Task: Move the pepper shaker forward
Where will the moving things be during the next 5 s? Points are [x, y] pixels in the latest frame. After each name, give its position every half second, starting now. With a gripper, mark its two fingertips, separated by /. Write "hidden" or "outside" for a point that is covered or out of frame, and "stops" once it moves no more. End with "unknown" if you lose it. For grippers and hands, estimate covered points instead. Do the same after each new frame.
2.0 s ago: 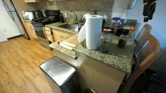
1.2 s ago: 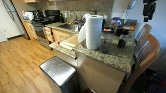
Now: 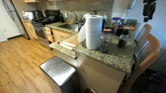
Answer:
gripper: [149, 20]/[146, 22] [149, 20]/[146, 22] [149, 20]/[146, 22] [150, 20]/[146, 22] outside/[165, 24] outside outside outside outside outside outside

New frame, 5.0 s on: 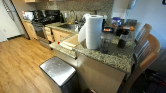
gripper: outside [149, 9]/[138, 3] [145, 8]/[133, 5] [142, 12]/[131, 10] [137, 20]/[125, 20] [136, 23]/[125, 23] [138, 26]/[126, 27] [135, 25]/[123, 26] [133, 27]/[121, 26] [134, 27]/[122, 27] [135, 29]/[123, 29]

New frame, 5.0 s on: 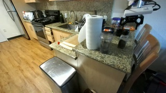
clear pepper shaker with black cap: [123, 39] [123, 39] [123, 39] [126, 32] [129, 23] [132, 15] [130, 15] [119, 15] [110, 23] [112, 20] [108, 19]
gripper: [135, 29]/[123, 29] [133, 32]/[121, 32] [132, 32]/[121, 33] [129, 33]/[122, 33] [130, 19]/[123, 18] [139, 8]/[132, 7] [137, 10]/[131, 9] [125, 10]/[119, 9] [115, 19]/[110, 18] [118, 16]/[112, 15] [113, 18]/[108, 17]

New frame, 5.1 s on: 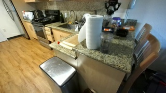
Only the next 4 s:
clear pepper shaker with black cap: [107, 19] [107, 21] [108, 23] [108, 26] [108, 28] [108, 31] [108, 32] stops
gripper: [113, 15]/[107, 14] [114, 6]/[109, 5] [113, 14]/[108, 14] [112, 21]/[107, 20] [112, 23]/[107, 23] [112, 25]/[108, 25] [114, 24]/[106, 24] [116, 10]/[108, 8] outside

